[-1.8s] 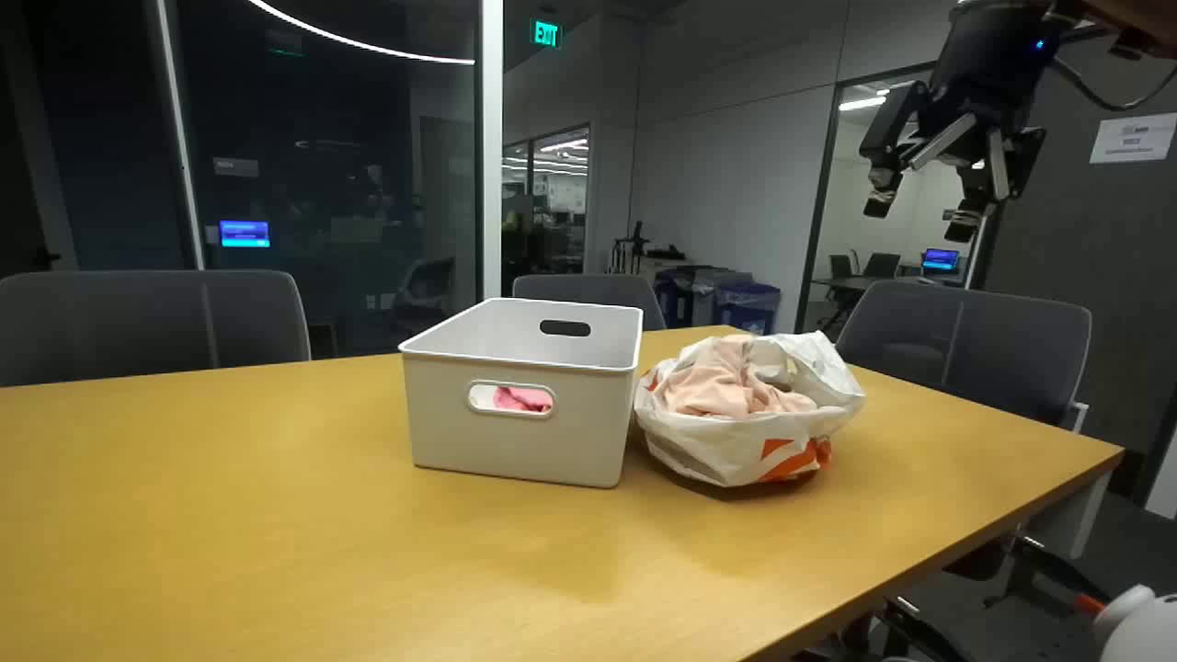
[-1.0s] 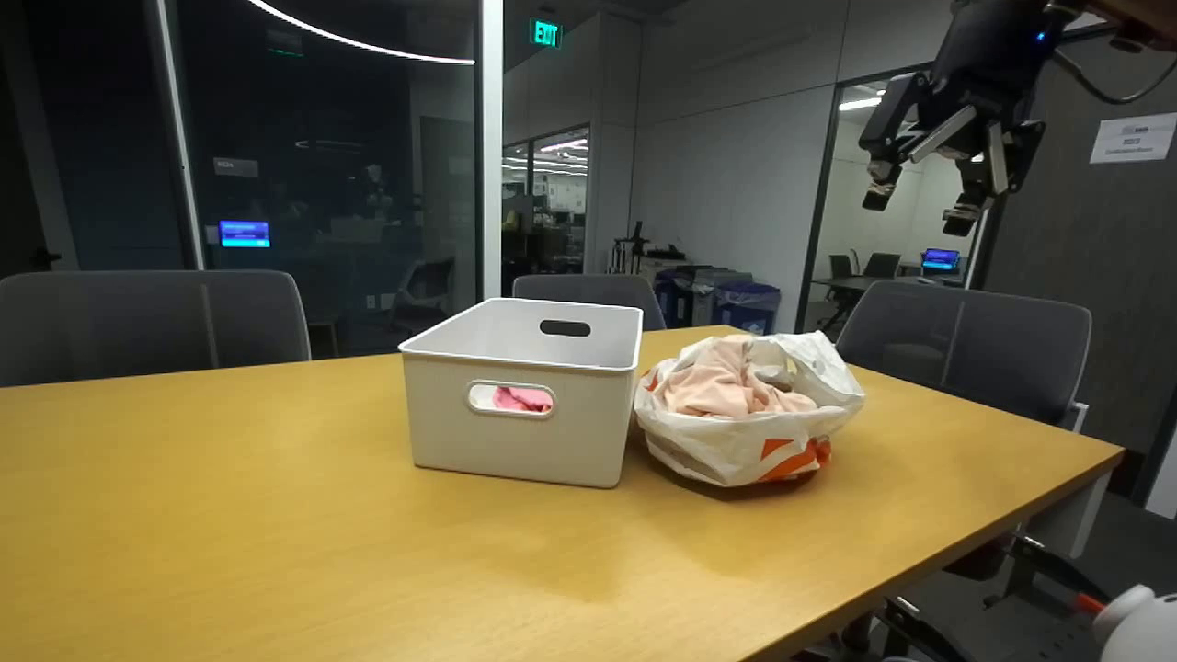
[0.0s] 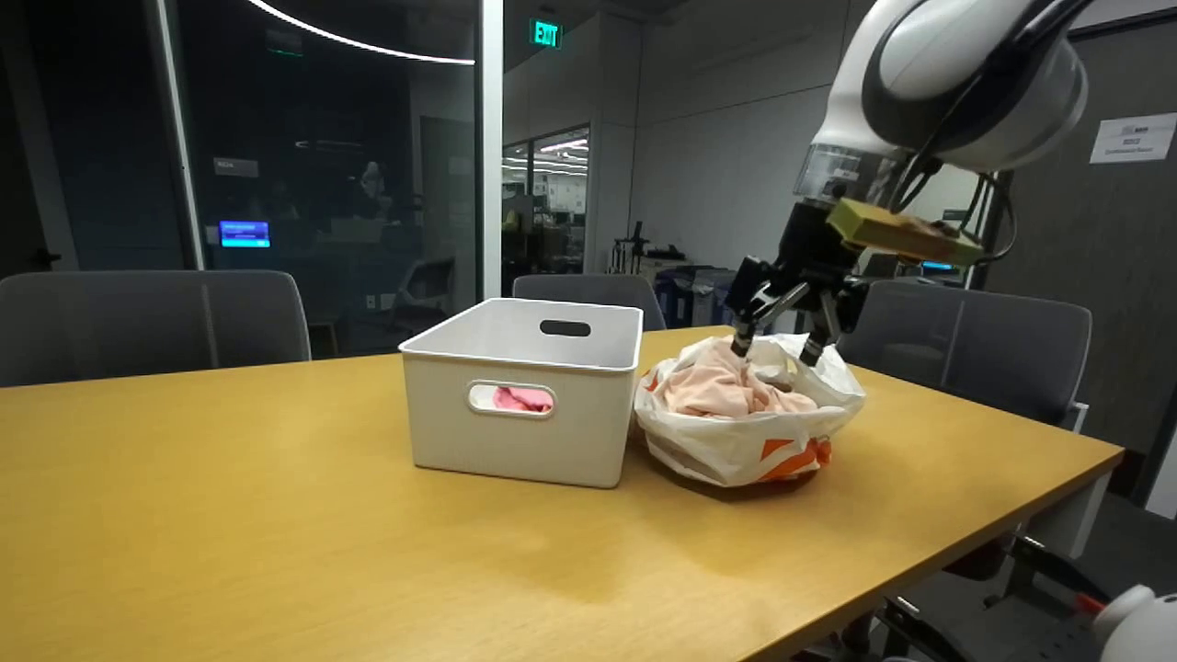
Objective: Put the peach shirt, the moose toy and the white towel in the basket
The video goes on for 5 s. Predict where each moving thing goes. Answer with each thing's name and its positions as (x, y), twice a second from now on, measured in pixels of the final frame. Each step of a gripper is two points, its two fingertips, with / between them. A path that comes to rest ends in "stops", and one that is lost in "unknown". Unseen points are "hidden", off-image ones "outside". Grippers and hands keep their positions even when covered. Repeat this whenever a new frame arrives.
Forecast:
peach shirt: (725, 384) (725, 384) (725, 384) (725, 386) (726, 389) (723, 366) (700, 295) (635, 204) (584, 236) (552, 340) (526, 399)
gripper: (802, 365)/(739, 358) (753, 416)/(701, 422) (750, 369)/(704, 380) (757, 407)/(711, 424) (741, 416)/(722, 425) (734, 383)/(729, 385) (722, 254)/(716, 256) (647, 124)/(640, 126) (597, 191)/(591, 194) (594, 260)/(568, 275) (666, 278)/(621, 304)

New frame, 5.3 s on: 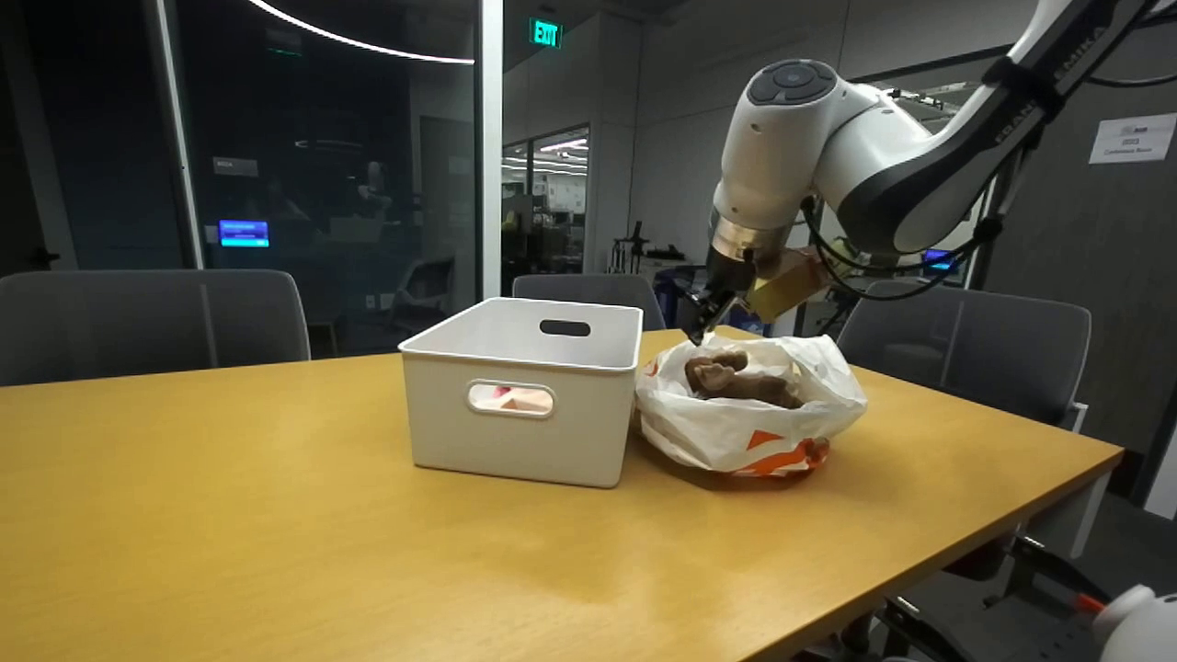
brown moose toy: (739, 384) (739, 384) (739, 384) (739, 384) (735, 384) (730, 344) (739, 300) (762, 274) (742, 244) (649, 231) (566, 278)
gripper: (739, 314)/(694, 341) (779, 369)/(735, 398) (784, 379)/(742, 407) (785, 401)/(757, 421) (770, 405)/(763, 410) (763, 353)/(755, 358) (765, 264)/(758, 271) (804, 248)/(798, 257) (787, 213)/(782, 223) (696, 225)/(689, 232) (616, 280)/(606, 286)

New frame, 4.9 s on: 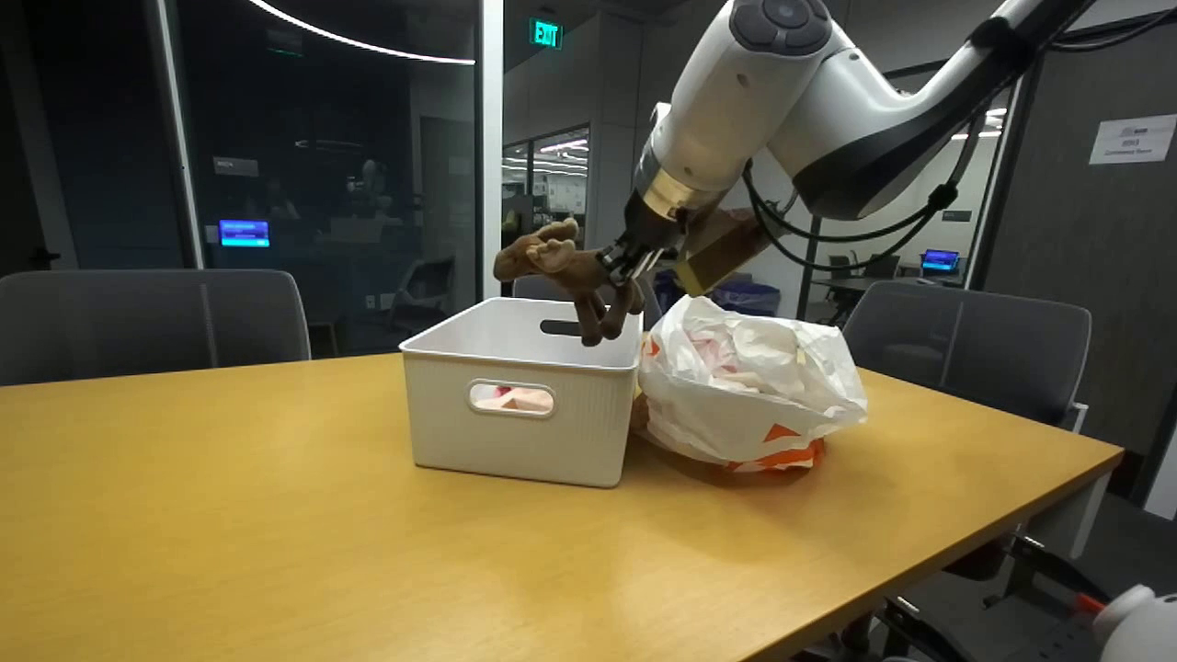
brown moose toy: (568, 274) (556, 321) (554, 377) stops
gripper: (622, 276)/(613, 281) (619, 294)/(592, 310) (703, 293)/(654, 312) (797, 336)/(737, 341) (800, 373)/(737, 358) (785, 383)/(726, 364) (778, 382)/(720, 365) (767, 392)/(710, 372) (772, 369)/(718, 351) (766, 393)/(713, 378) (758, 403)/(706, 392)

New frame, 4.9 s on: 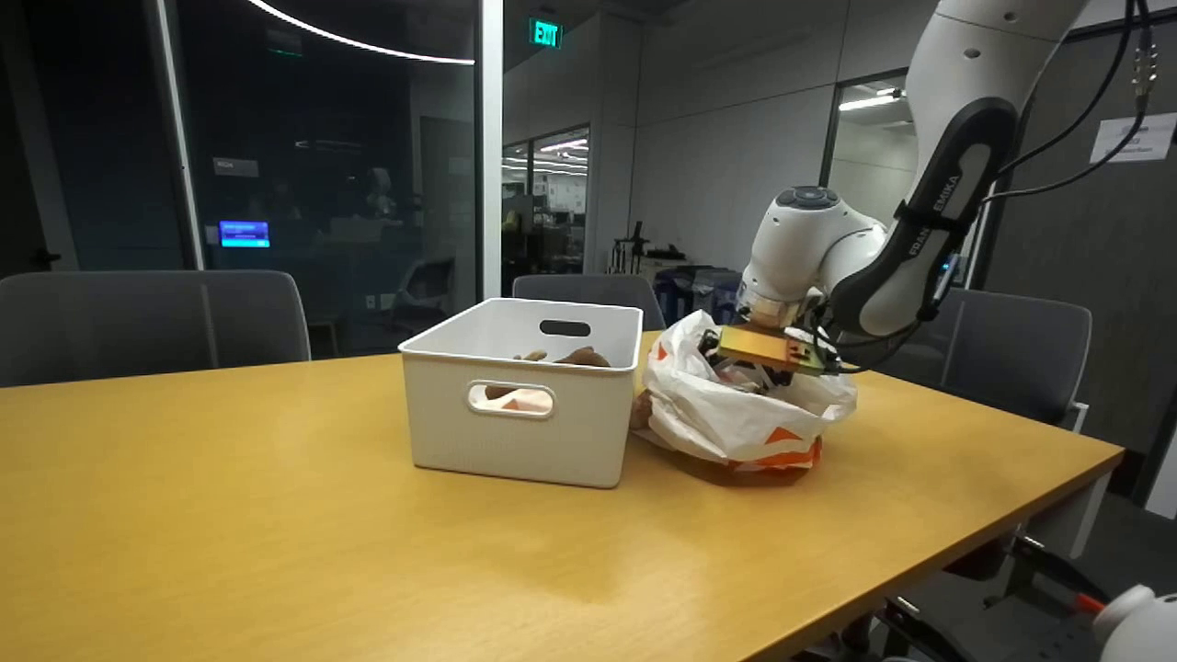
white towel: (747, 397) (749, 402) (758, 395) (787, 394) (811, 373) (822, 365) (832, 356) (831, 338) (823, 305) (806, 273) (749, 245)
white and orange plastic bag: (745, 393) (747, 391) (750, 381) (791, 395) (815, 392) (829, 395) (842, 398) (834, 387) (815, 381) stops
gripper: (758, 397)/(707, 386) (744, 415)/(709, 408) (736, 387)/(726, 386) (773, 403)/(764, 404) (792, 359)/(785, 363) (827, 331)/(820, 336) (831, 345)/(825, 350) (823, 324)/(817, 329) (808, 263)/(803, 269) (785, 220)/(781, 227) (738, 187)/(732, 193)

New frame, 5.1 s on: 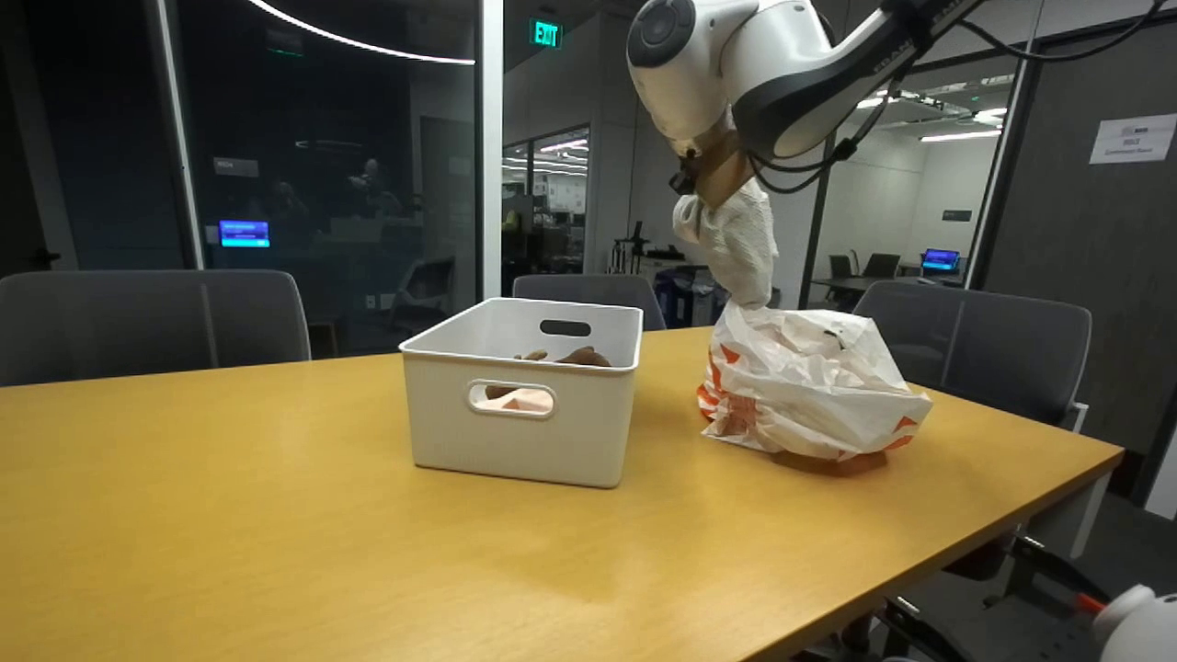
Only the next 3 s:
white towel: (732, 237) (650, 243) (587, 267) (552, 320) (532, 351) stops
gripper: (720, 177)/(714, 183) (649, 163)/(641, 167) (588, 204)/(580, 204) (560, 238)/(528, 231) (632, 294)/(578, 290) (733, 263)/(673, 274) (808, 151)/(738, 163)

